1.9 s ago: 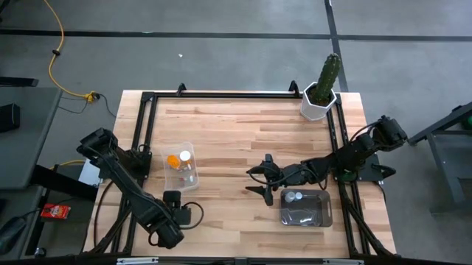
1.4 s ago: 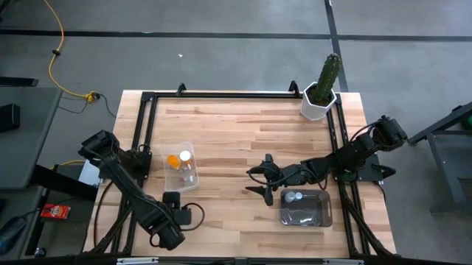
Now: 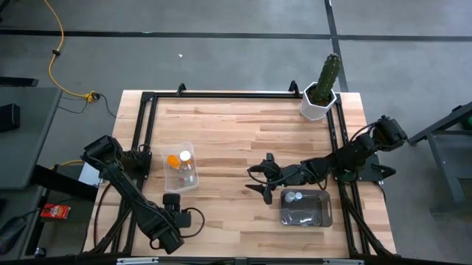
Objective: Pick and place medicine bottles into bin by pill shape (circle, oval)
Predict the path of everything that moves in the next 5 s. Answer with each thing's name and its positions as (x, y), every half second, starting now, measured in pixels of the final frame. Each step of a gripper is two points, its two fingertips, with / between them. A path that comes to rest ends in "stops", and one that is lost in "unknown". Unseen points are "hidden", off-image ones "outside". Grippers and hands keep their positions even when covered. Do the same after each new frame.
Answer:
small teal pill bottle: hidden hidden hidden (205, 188) (227, 183) stops
robot's left gripper: (178, 214)/(177, 225) (177, 216)/(176, 223) (179, 216)/(178, 222) (201, 185)/(202, 191) (226, 181)/(227, 186) stops
robot's right gripper: (245, 185)/(247, 171) (245, 185)/(247, 171) (245, 185)/(247, 171) (245, 186)/(247, 172) (246, 186)/(248, 172) (246, 188)/(247, 174) (237, 187)/(237, 172) (228, 191)/(228, 175) (228, 190)/(228, 178) (228, 189)/(228, 181) (228, 187)/(228, 182)

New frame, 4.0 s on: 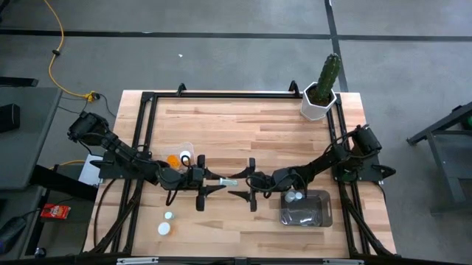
small teal pill bottle: (229, 182) (229, 182) (229, 183) (231, 182) (246, 175) (279, 166) (278, 183) (293, 209) (294, 210) (291, 207) (290, 208)
robot's left gripper: (226, 180)/(226, 186) (226, 180)/(226, 186) (226, 180)/(226, 186) (225, 183)/(225, 190) (214, 178)/(214, 191) (211, 175)/(211, 187) stops
robot's right gripper: (228, 190)/(228, 178) (228, 189)/(228, 181) (228, 187)/(228, 182) (229, 187)/(229, 182) (244, 181)/(246, 176) (280, 167)/(282, 163) (276, 188)/(276, 183) (291, 220)/(292, 215) (298, 214)/(299, 210) (291, 210)/(292, 207) (289, 210)/(292, 205)

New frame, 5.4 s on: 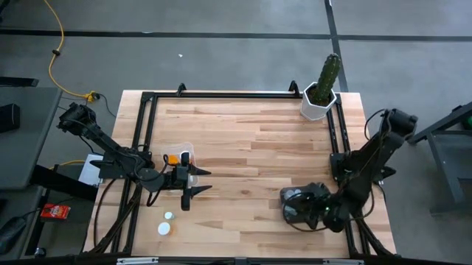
robot's left gripper: (212, 174)/(212, 186) (212, 174)/(212, 186) (212, 174)/(212, 186) (212, 174)/(212, 186) (212, 184)/(211, 196) (188, 228)/(185, 241) (175, 236)/(172, 252) (168, 228)/(166, 245) (168, 224)/(165, 241) (166, 223)/(162, 239) (165, 223)/(163, 235)
robot's right gripper: (296, 210)/(299, 202) (272, 183)/(274, 173) (262, 170)/(262, 159) stops

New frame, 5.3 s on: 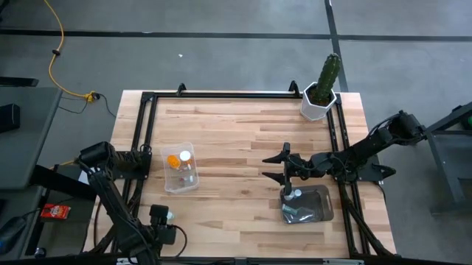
orange pill bottle with white cap: hidden (199, 224) (224, 203) (223, 192) (223, 191) (212, 181) (191, 170) (176, 174) hidden hidden hidden
robot's left gripper: (166, 225)/(163, 236) (198, 216)/(196, 228) (223, 194)/(221, 206) (221, 185)/(219, 197) (221, 184)/(220, 196) (216, 177)/(216, 188) (186, 164)/(188, 174) (170, 168)/(174, 177) (170, 169)/(173, 179) (171, 167)/(174, 176) (179, 169)/(181, 178)

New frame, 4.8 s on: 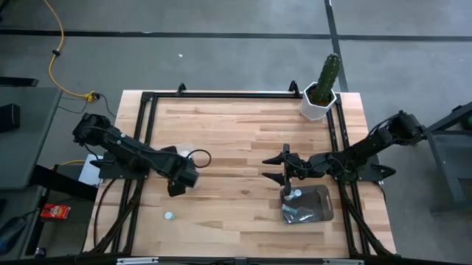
robot's left gripper: (174, 167)/(175, 177) (179, 168)/(181, 177) (177, 166)/(179, 179) (208, 157)/(211, 172) (213, 165)/(213, 180) (212, 166)/(213, 181) (213, 168)/(213, 183) (212, 183)/(209, 199) (182, 212)/(178, 228) (171, 208)/(169, 223) (168, 205)/(166, 219)

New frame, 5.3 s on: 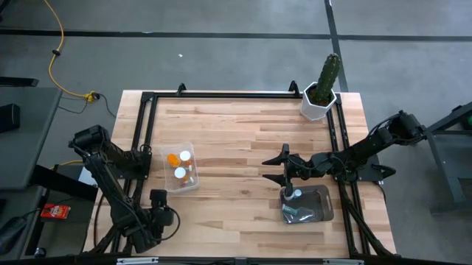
small teal pill bottle: hidden hidden (191, 181) (206, 178) (226, 172) (226, 168) (227, 169) (229, 171) (233, 170) stops
robot's left gripper: (169, 208)/(168, 221) (170, 211)/(169, 218) (181, 199)/(181, 205) (204, 178)/(205, 184) (221, 168)/(221, 174) (220, 163)/(221, 168) (220, 165)/(221, 170) (227, 171)/(228, 176) (227, 166)/(228, 172) stops
robot's right gripper: (262, 175)/(262, 164) (262, 175)/(262, 164) (262, 174)/(262, 164) (262, 174)/(262, 164) (261, 174)/(261, 163) (238, 175)/(240, 163) (233, 177)/(235, 165) (232, 180)/(233, 168) (232, 178)/(234, 167) (233, 175)/(234, 170) (233, 177)/(234, 171)

